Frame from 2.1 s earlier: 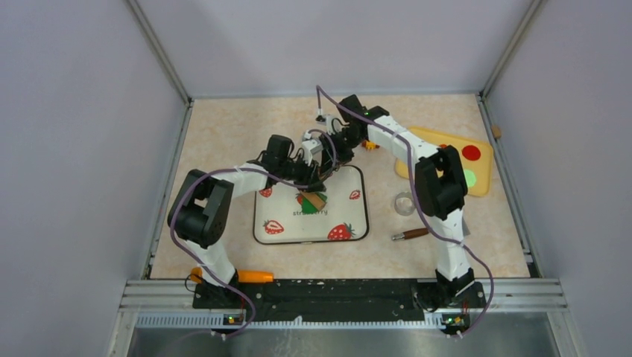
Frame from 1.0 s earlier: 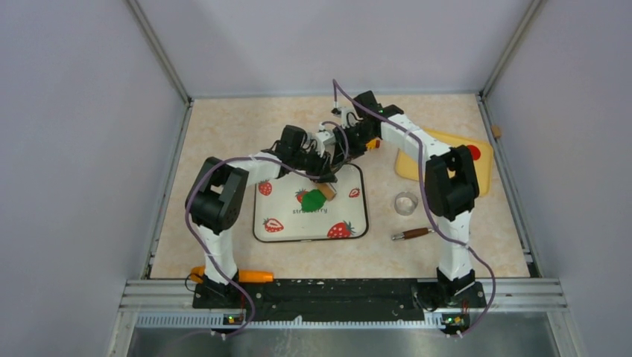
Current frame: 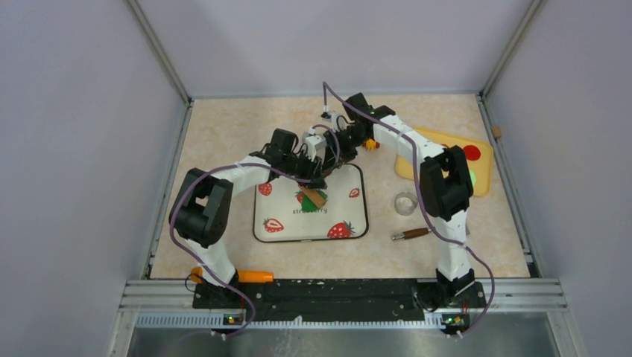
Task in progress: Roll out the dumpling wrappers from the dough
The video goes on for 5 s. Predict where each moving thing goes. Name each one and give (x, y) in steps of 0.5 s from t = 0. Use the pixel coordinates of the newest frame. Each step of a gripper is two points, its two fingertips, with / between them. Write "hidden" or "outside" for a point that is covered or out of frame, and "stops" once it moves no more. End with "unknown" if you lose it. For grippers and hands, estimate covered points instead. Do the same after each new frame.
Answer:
wooden dough roller: (317, 193) (313, 198) (307, 203) (299, 194) (319, 192) (316, 198) (318, 198) (334, 191) (351, 181) (369, 171) (384, 178)
white strawberry tray: (311, 202) (311, 202) (311, 202) (311, 202) (311, 202) (309, 206) (310, 207) (326, 201) (329, 197) (330, 193) (331, 192)
green dough: (313, 201) (313, 201) (313, 201) (313, 201) (313, 201) (312, 204) (313, 205) (328, 199) (331, 195) (332, 191) (333, 190)
robot's left gripper: (323, 183)/(327, 186) (319, 188)/(323, 191) (313, 194)/(317, 197) (306, 185)/(310, 189) (325, 182)/(328, 185) (323, 187)/(326, 191) (325, 189)/(328, 193) (342, 181)/(345, 185) (347, 168)/(350, 171) (304, 138)/(311, 148) (309, 153)/(313, 160)
robot's right gripper: (325, 172)/(329, 171) (320, 178)/(325, 177) (315, 184)/(319, 182) (307, 175)/(310, 174) (328, 172)/(332, 171) (326, 178)/(330, 176) (328, 179)/(332, 177) (345, 171)/(350, 169) (347, 158)/(352, 156) (371, 160)/(375, 158) (393, 168)/(398, 164)

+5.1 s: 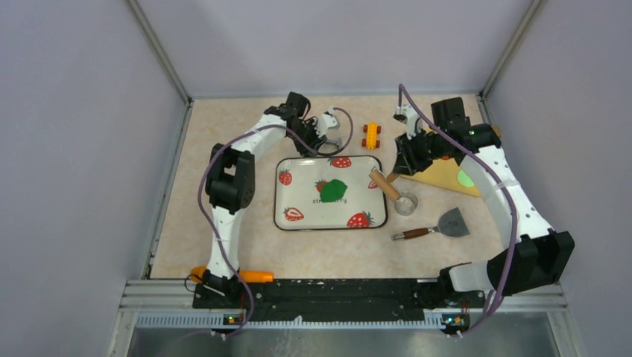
wooden dough roller: (388, 181) (388, 180) (384, 180) (381, 174) (384, 172) (383, 172) (372, 182) (354, 170) (349, 178) (347, 182) (344, 194)
white strawberry tray: (331, 192) (336, 194) (336, 206) (336, 206) (336, 206) (317, 218) (330, 207) stops
green dough: (333, 190) (338, 191) (338, 200) (338, 200) (338, 200) (319, 211) (331, 200) stops
robot's left gripper: (313, 151)/(315, 157) (313, 162)/(314, 162) (285, 197)/(285, 197) (298, 162)/(305, 167) (314, 170)/(317, 173) (288, 192)/(288, 192) (294, 190)/(295, 189) (304, 158)/(313, 166) (353, 164)/(355, 172) (355, 177)/(356, 182) (349, 189)/(351, 194)
robot's right gripper: (395, 170)/(400, 167) (394, 169)/(399, 165) (390, 168)/(395, 166) (388, 162)/(393, 159) (391, 160)/(396, 158) (390, 160)/(396, 158) (378, 167)/(384, 166) (363, 156)/(368, 157) (358, 161)/(363, 163) (359, 169)/(363, 171) (353, 182)/(358, 183)

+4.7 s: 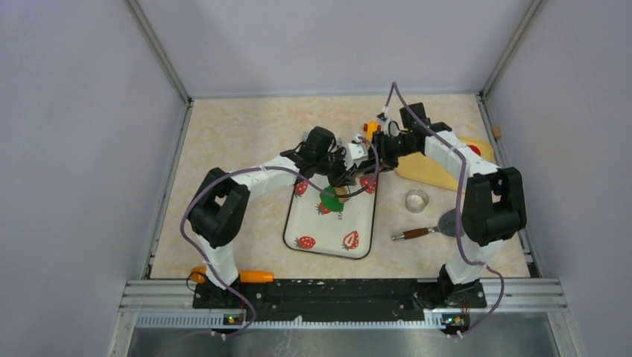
wooden dough roller: (347, 183) (343, 196) (341, 195) (337, 193) (332, 195) (324, 199) (327, 192) (328, 198) (326, 191) (337, 189) (354, 184)
robot's left gripper: (354, 178)/(355, 183) (347, 190)/(349, 195) (344, 187)/(346, 192) (341, 185)/(343, 190) (337, 188)/(339, 192) (325, 196)/(328, 200) (338, 180)/(340, 184) (333, 190)/(336, 193) (326, 187)/(328, 190) (341, 182)/(343, 185) (360, 173)/(362, 177)
robot's right gripper: (358, 171)/(362, 173) (351, 184)/(356, 184) (348, 180)/(353, 181) (345, 179)/(350, 179) (343, 182)/(347, 182) (330, 186)/(334, 186) (342, 171)/(346, 171) (339, 181)/(343, 181) (331, 176)/(335, 176) (346, 172)/(350, 171) (362, 164)/(367, 163)

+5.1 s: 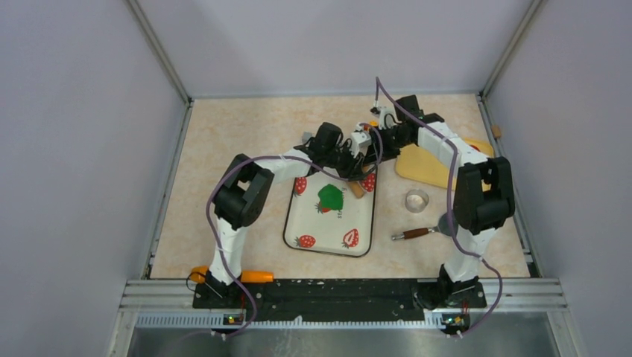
wooden dough roller: (358, 182) (339, 191) (325, 200) (326, 192) (329, 190) (324, 199) (323, 199) (327, 202) (329, 197) (329, 186) (335, 189)
robot's left gripper: (362, 174)/(365, 178) (344, 177)/(347, 181) (328, 191)/(331, 195) (323, 183)/(327, 187) (336, 182)/(338, 185) (325, 195)/(328, 198) (335, 181)/(338, 184) (341, 189)/(343, 193) (333, 199)/(335, 202) (334, 172)/(336, 176) (338, 180)/(341, 183)
robot's right gripper: (364, 164)/(369, 163) (348, 168)/(353, 168) (332, 181)/(336, 180) (327, 172)/(331, 171) (341, 173)/(345, 172) (329, 184)/(333, 183) (338, 170)/(342, 168) (346, 179)/(350, 178) (340, 189)/(343, 187) (337, 163)/(341, 161) (342, 169)/(346, 167)

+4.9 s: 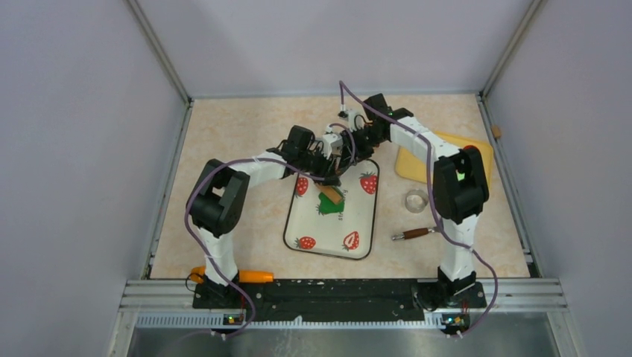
wooden dough roller: (334, 189) (341, 184) (345, 182) (349, 179) (358, 176) (362, 177) (348, 185) (333, 197) (343, 187) (341, 189) (333, 198)
white strawberry tray: (331, 206) (339, 203) (341, 200) stops
green dough: (332, 201) (339, 198) (341, 195) stops
robot's left gripper: (338, 180)/(340, 183) (347, 177)/(349, 179) (352, 168)/(355, 171) (354, 165)/(356, 169) (362, 169)/(365, 172) (370, 169)/(372, 173) (351, 174)/(354, 177) (335, 192)/(338, 195) (346, 176)/(349, 180) (350, 182)/(353, 185) (337, 192)/(340, 195)
robot's right gripper: (341, 170)/(345, 168) (350, 165)/(355, 163) (356, 158)/(362, 156) (358, 156)/(363, 153) (365, 159)/(370, 158) (372, 160)/(378, 159) (354, 164)/(359, 163) (341, 182)/(345, 181) (351, 166)/(354, 165) (355, 172)/(359, 170) (343, 181)/(347, 180)

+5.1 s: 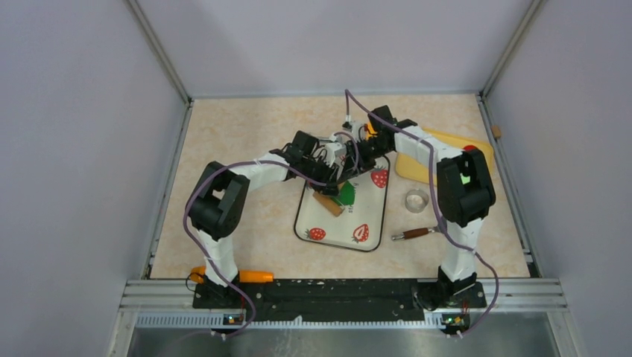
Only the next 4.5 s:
wooden dough roller: (332, 199) (341, 182) (332, 189) (330, 189) (341, 189) (353, 188) (351, 193) (336, 203) (340, 192) (342, 198)
robot's left gripper: (337, 192)/(340, 195) (348, 170)/(350, 173) (338, 178)/(341, 181) (331, 185)/(333, 187) (350, 179)/(352, 182) (363, 182)/(364, 185) (364, 181)/(366, 184) (339, 201)/(341, 204) (346, 182)/(348, 186) (354, 186)/(356, 190)
robot's right gripper: (343, 181)/(346, 179) (351, 161)/(355, 160) (344, 169)/(348, 168) (336, 174)/(340, 173) (356, 170)/(361, 169) (369, 171)/(374, 171) (369, 171)/(374, 170) (347, 190)/(352, 190) (352, 173)/(356, 172) (360, 176)/(364, 175)

